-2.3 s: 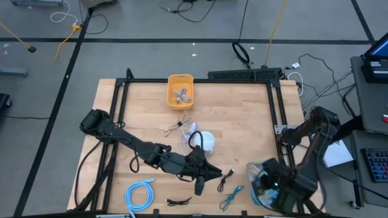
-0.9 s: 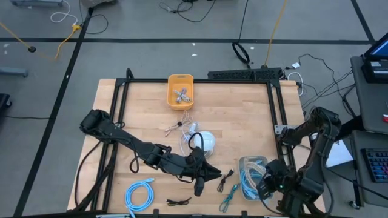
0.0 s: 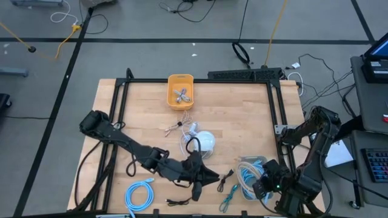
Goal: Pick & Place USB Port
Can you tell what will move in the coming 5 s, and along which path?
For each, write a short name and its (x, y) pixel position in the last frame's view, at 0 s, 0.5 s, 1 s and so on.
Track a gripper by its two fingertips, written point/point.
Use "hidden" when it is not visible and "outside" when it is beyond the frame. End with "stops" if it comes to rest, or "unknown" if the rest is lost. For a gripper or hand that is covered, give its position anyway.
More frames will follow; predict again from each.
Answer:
beige coiled cable: (252, 179) (246, 171) (240, 167) (246, 172) (254, 184) (252, 179) (251, 174) (249, 170) (250, 172) (251, 174) (253, 176)
robot's left gripper: (219, 177)/(220, 181) (219, 178)/(219, 181) (219, 177)/(220, 180) (218, 180)/(219, 183) (219, 180)/(219, 183) (220, 177)/(221, 180) (220, 177)/(221, 180) (218, 181)/(219, 185) (217, 185)/(217, 188) stops
robot's right gripper: (257, 179)/(258, 179) (256, 180)/(257, 179) (254, 165)/(254, 164) (259, 177)/(259, 177) (267, 186)/(267, 185) (266, 167)/(267, 167) (267, 157)/(268, 156) (257, 175)/(258, 174) (259, 175)/(259, 175) stops

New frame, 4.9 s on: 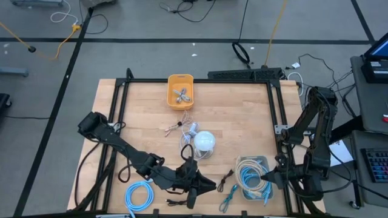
robot's left gripper: (216, 186)/(217, 189) (216, 185)/(217, 188) (216, 184)/(217, 187) (216, 184)/(217, 187) (216, 184)/(217, 186) (217, 183)/(217, 185) (216, 183)/(217, 186) (216, 183)/(217, 186) (216, 183)/(217, 186) (215, 181)/(216, 184) (198, 137)/(200, 140)
robot's right gripper: (261, 178)/(261, 177) (265, 180)/(265, 179) (266, 179)/(266, 179) (266, 177)/(267, 176) (266, 179)/(268, 177) (266, 181)/(267, 179) (269, 181)/(271, 179) (265, 182)/(270, 177) (264, 180)/(270, 173) (266, 172)/(273, 165) (256, 136)/(262, 130)

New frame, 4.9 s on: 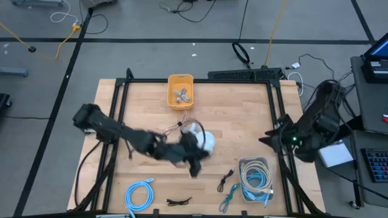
pale pink USB cable: (179, 124) (179, 124) (179, 124) (179, 124) (179, 124) (181, 100) (182, 86) (182, 89) stops
robot's left gripper: (209, 153)/(210, 156) (164, 117)/(165, 119) (166, 121)/(171, 127) (173, 123)/(176, 128) (175, 128)/(175, 129) (180, 109)/(180, 109) (182, 95)/(182, 95) (176, 97)/(177, 97) (175, 93)/(177, 93) (175, 85)/(177, 84) (179, 113)/(179, 115)
robot's right gripper: (258, 139)/(264, 134) (242, 128)/(247, 121) (229, 121)/(233, 111) (226, 115)/(229, 106) (223, 115)/(226, 108) (221, 114)/(222, 107) (221, 114)/(222, 107) (222, 114)/(222, 108) (222, 114)/(222, 108) (222, 117)/(221, 111) (229, 148)/(232, 140)

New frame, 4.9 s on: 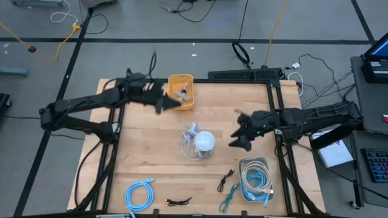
black USB cable: (224, 180) (224, 180) (224, 180) (224, 180) (224, 180) (223, 179) (212, 171) (201, 161) (198, 157) (196, 154) (199, 153)
robot's left gripper: (181, 104)/(181, 106) (178, 127)/(179, 129) (177, 130)/(178, 133) (177, 133)/(178, 135) (177, 133)/(178, 135) (177, 132)/(178, 135) (180, 137)/(181, 139) (187, 159)/(188, 160) (190, 151)/(192, 151) (194, 155)/(197, 155) (197, 154)/(198, 153)
robot's right gripper: (227, 143)/(230, 136) (232, 173)/(232, 161) (228, 182)/(224, 169) (225, 184)/(221, 172) (228, 182)/(225, 175) (227, 178)/(226, 176) (214, 170)/(213, 169) (206, 158)/(206, 157) (204, 156)/(204, 155) (201, 154)/(201, 153) (199, 153)/(199, 152)

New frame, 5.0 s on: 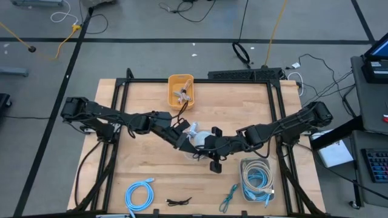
black USB cable: (199, 153) (199, 153) (199, 153) (200, 152) (197, 148) (184, 129) (174, 105) (177, 95) stops
robot's left gripper: (197, 154)/(198, 153) (196, 156)/(197, 156) (194, 158)/(197, 157) (197, 155)/(197, 155) (198, 151)/(198, 151) (181, 130)/(181, 130) (170, 108)/(170, 108) (176, 97)/(176, 98) (174, 99)/(174, 100) (173, 96)/(175, 98) (182, 99)/(184, 101)
robot's right gripper: (199, 153)/(199, 152) (199, 152)/(199, 151) (199, 150)/(199, 149) (199, 150)/(199, 149) (199, 154)/(200, 150) (204, 160)/(205, 146) (197, 156)/(197, 142) (196, 153)/(195, 140) stops

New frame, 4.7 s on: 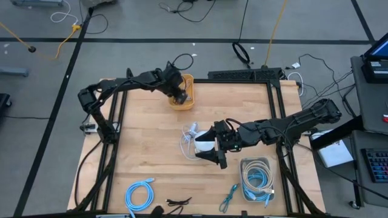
robot's left gripper: (180, 95)/(182, 96) (185, 102)/(187, 104) (185, 102)/(186, 102) (183, 92)/(184, 92) (161, 145)/(161, 145) (168, 202)/(168, 202) (180, 194)/(181, 202) (175, 202)/(176, 208) (175, 202)/(175, 207) (176, 199)/(176, 199) (176, 190)/(176, 190)
robot's right gripper: (196, 154)/(195, 140) (196, 152)/(196, 139) (196, 152)/(196, 138) (195, 150)/(195, 137) (201, 148)/(204, 135) (202, 155)/(202, 143) (214, 167)/(212, 153) (219, 163)/(216, 149) (218, 162)/(216, 148) (219, 163)/(216, 149) (221, 167)/(217, 152)

